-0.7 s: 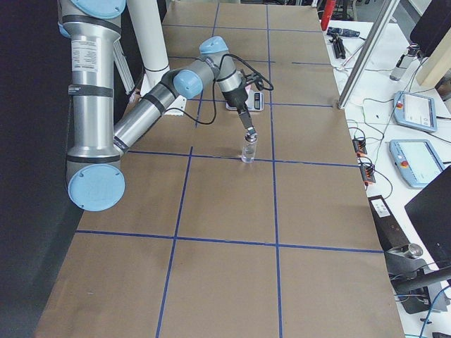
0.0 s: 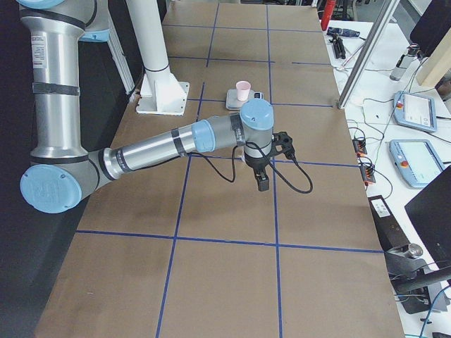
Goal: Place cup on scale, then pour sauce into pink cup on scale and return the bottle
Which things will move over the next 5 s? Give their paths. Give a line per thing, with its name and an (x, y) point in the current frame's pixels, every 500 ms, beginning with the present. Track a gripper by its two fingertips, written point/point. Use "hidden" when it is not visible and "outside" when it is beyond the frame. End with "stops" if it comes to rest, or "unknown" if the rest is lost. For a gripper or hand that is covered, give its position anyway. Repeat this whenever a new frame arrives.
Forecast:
robot's right gripper: (254, 167)/(261, 189) (248, 188)/(252, 211) (246, 198)/(250, 221) (247, 198)/(250, 222) (243, 205)/(245, 229) (239, 213)/(239, 237) (239, 214)/(238, 239) (239, 214)/(239, 239) (241, 213)/(240, 238) (245, 211)/(243, 236) (246, 211)/(243, 235)

